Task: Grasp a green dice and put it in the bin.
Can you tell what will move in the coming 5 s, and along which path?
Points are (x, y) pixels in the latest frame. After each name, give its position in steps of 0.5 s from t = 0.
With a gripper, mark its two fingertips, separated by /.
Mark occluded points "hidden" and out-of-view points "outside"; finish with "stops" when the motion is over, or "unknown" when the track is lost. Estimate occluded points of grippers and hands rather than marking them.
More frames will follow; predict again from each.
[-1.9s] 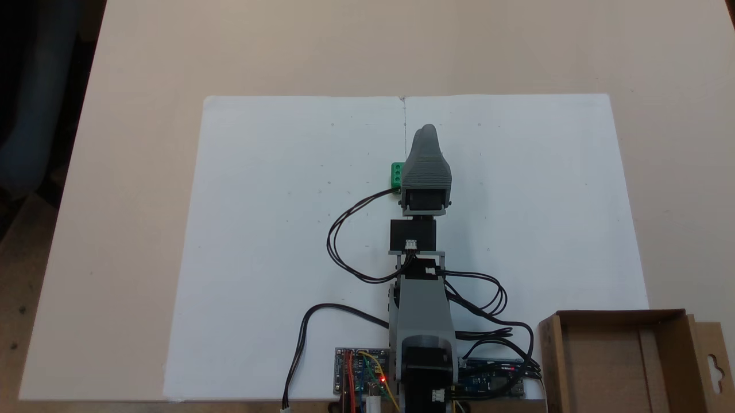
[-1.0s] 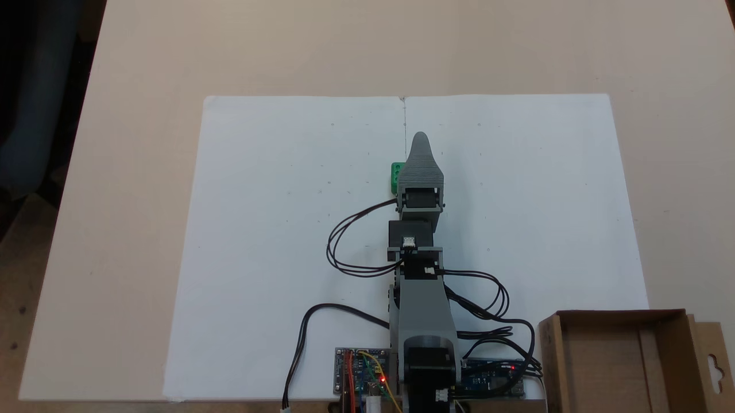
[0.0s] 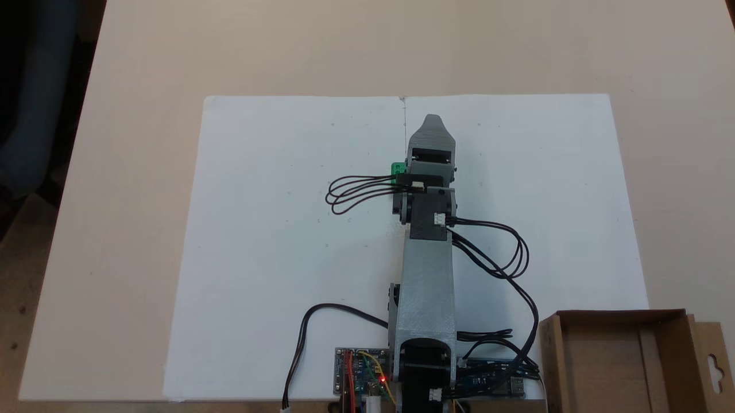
gripper: (433, 68)/(429, 103) (405, 94)/(409, 135) (397, 87)/(404, 127) (392, 97)/(399, 135) (391, 100)/(398, 137) (390, 99)/(397, 135) (390, 106)/(397, 141) (392, 106)/(398, 139) (397, 115)/(400, 136) (397, 115)/(400, 134) (471, 59)/(469, 81)

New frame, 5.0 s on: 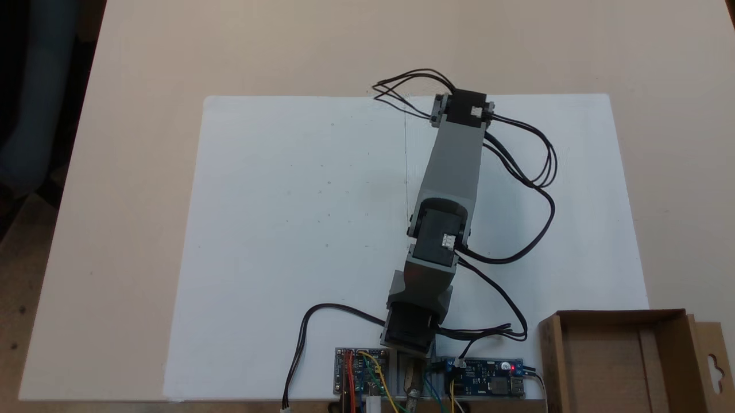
green dice: hidden hidden hidden (651, 366) (644, 366) (632, 366) stops
gripper: (471, 59)/(469, 81) (721, 121)/(698, 141) outside outside outside/(734, 369) outside (657, 4)/(622, 47) (473, 23)/(462, 62) (429, 117)/(423, 147) (419, 135)/(415, 158) (422, 128)/(417, 144)

